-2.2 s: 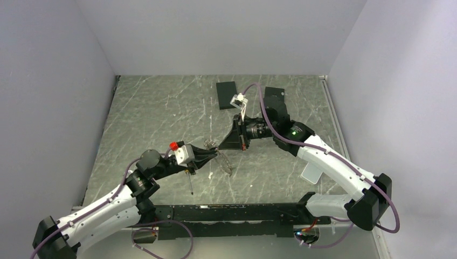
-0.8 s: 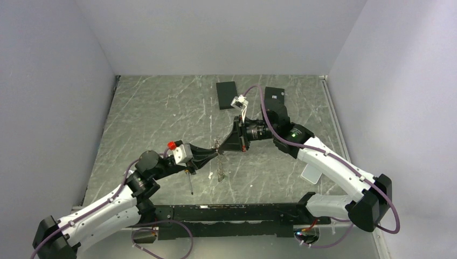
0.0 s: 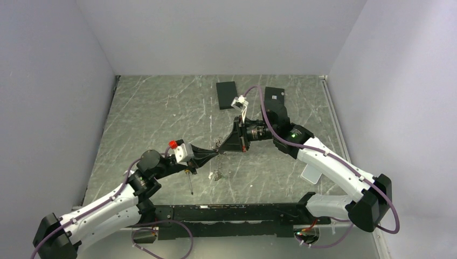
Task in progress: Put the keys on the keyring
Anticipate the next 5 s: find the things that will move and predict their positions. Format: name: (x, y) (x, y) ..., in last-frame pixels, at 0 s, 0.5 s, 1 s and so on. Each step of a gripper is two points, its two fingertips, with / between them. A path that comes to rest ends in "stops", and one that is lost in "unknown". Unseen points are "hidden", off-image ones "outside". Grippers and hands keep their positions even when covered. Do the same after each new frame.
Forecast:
large metal keyring: (218, 159) (219, 163) (215, 167) (210, 167) (208, 165) (208, 156) (207, 148) (206, 143) (203, 145) stops
key with green tag: (217, 177) (222, 179) (213, 181) (205, 181) (200, 177) (201, 170) hidden hidden hidden hidden (195, 164)
robot's left gripper: (218, 152)/(218, 152) (217, 153)/(217, 153) (214, 155)/(214, 155) (210, 151)/(213, 160) (203, 146)/(208, 157) (205, 150)/(208, 152) (211, 142)/(213, 144) (206, 144)/(210, 148) (207, 148)/(209, 152) (202, 143)/(206, 148) (205, 139)/(207, 143)
robot's right gripper: (219, 148)/(219, 148) (218, 152)/(218, 151) (214, 153)/(214, 153) (211, 156)/(211, 156) (212, 154)/(212, 154) (210, 141)/(211, 140) (209, 136)/(210, 136) (205, 132)/(206, 132) stops

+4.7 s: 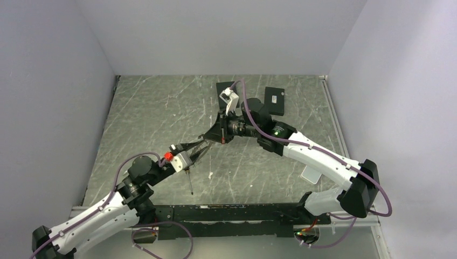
large metal keyring: (201, 148) (202, 148) (201, 147) (201, 149) (201, 152) (204, 154) (202, 158) (201, 159) (203, 160) (205, 162) (207, 162)
key with green tag: hidden (195, 163) hidden hidden hidden (199, 169) (199, 173) (197, 174) (201, 174) (211, 177) (214, 179)
key with black tag: (201, 136) (201, 134) (201, 134) (201, 136) (201, 140) (200, 142) (199, 144) (199, 145) (200, 146) (201, 148) hidden
robot's left gripper: (204, 141)/(207, 146) (204, 138)/(206, 141) (203, 136)/(205, 139) (203, 143)/(206, 148) (197, 148)/(198, 150) (197, 148)/(197, 149) (199, 150)/(199, 151) (193, 150)/(194, 152) (201, 151)/(201, 151) (203, 150)/(204, 153) (205, 152)/(206, 154)
robot's right gripper: (204, 135)/(204, 135) (204, 134)/(204, 134) (204, 134)/(204, 134) (203, 136)/(203, 136) (204, 138)/(204, 138) (204, 141)/(204, 141) (203, 141)/(203, 141) (204, 141)/(204, 141) (205, 143)/(205, 143) (205, 146)/(205, 145) (205, 147)/(205, 147)

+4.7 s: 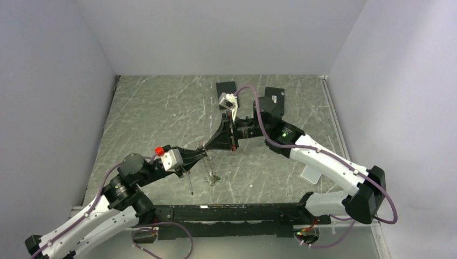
large metal keyring: (206, 163) (207, 162) (206, 161) (200, 161) (195, 162) (199, 160) (203, 157) stops
key with green tag: (216, 179) (212, 179) (209, 180) hidden hidden hidden hidden hidden hidden (220, 166) (213, 175)
robot's left gripper: (204, 152)/(205, 154) (205, 152)/(205, 153) (205, 153)/(205, 153) (203, 151)/(203, 151) (200, 152)/(200, 152) (197, 153)/(197, 153) (192, 152)/(194, 155) (199, 160)/(200, 162) (205, 158)/(205, 159) (199, 151)/(200, 152) (201, 149)/(203, 152)

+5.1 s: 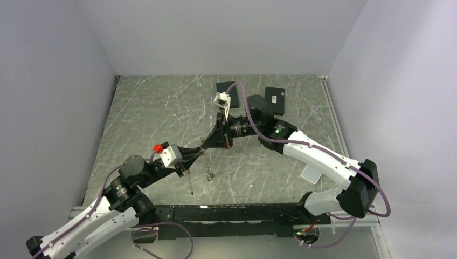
large metal keyring: (206, 157) (204, 157) (205, 159) (206, 161) (202, 162) (198, 161) (198, 162) (203, 157) (205, 151) (210, 144) (211, 144)
key with black tag: hidden hidden hidden hidden hidden hidden (196, 155) (201, 148) (204, 145) (207, 142) (207, 138)
robot's left gripper: (202, 149)/(203, 151) (202, 151)/(202, 151) (201, 150)/(201, 150) (199, 153)/(199, 153) (195, 154)/(195, 154) (193, 150)/(196, 155) (194, 153)/(195, 156) (202, 155)/(203, 157) (205, 156)/(206, 158) (209, 156)/(210, 157) (212, 150)/(213, 152)
robot's right gripper: (201, 145)/(201, 145) (202, 146)/(202, 145) (200, 147)/(200, 147) (196, 150)/(196, 149) (192, 151)/(192, 150) (194, 150)/(194, 150) (199, 148)/(199, 148) (201, 140)/(202, 140) (205, 138)/(205, 138) (208, 133)/(208, 133) (209, 131)/(209, 131)

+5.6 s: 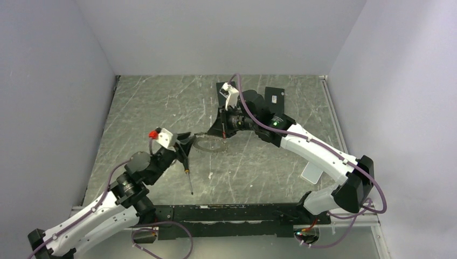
robot's left gripper: (190, 132)/(195, 135) (193, 142)/(196, 144) (206, 143)/(209, 146) (200, 139)/(204, 143) (199, 137)/(203, 142) (200, 138)/(204, 142) stops

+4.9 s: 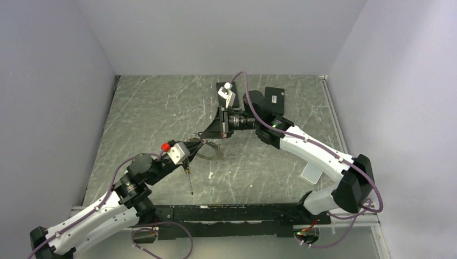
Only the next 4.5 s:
large metal keyring: (205, 148) (203, 146) (204, 148) (202, 148) (199, 146) (198, 166) (192, 175) (191, 178) (189, 180) (185, 184)
key with green tag: hidden hidden hidden hidden hidden (187, 162) (188, 200) (191, 204) (194, 208) (195, 210)
key with black tag: (201, 137) (200, 137) (200, 137) (199, 137) (199, 135) (184, 166) (175, 178) (170, 183) (166, 188) (160, 191)
robot's left gripper: (202, 141)/(203, 142) (201, 141)/(201, 141) (202, 141)/(203, 143) (201, 141)/(202, 141) (198, 138)/(198, 138) (192, 130)/(192, 130) (186, 133)/(188, 134) (143, 131)/(150, 132) (129, 137)/(136, 136) (129, 138)/(137, 137)
robot's right gripper: (201, 136)/(201, 136) (201, 136)/(201, 136) (201, 136)/(201, 136) (201, 136)/(202, 136) (202, 136)/(202, 136) (199, 146)/(200, 146) (205, 146)/(206, 146) (193, 176)/(201, 166) (168, 183)/(181, 171) (164, 183)/(176, 175)

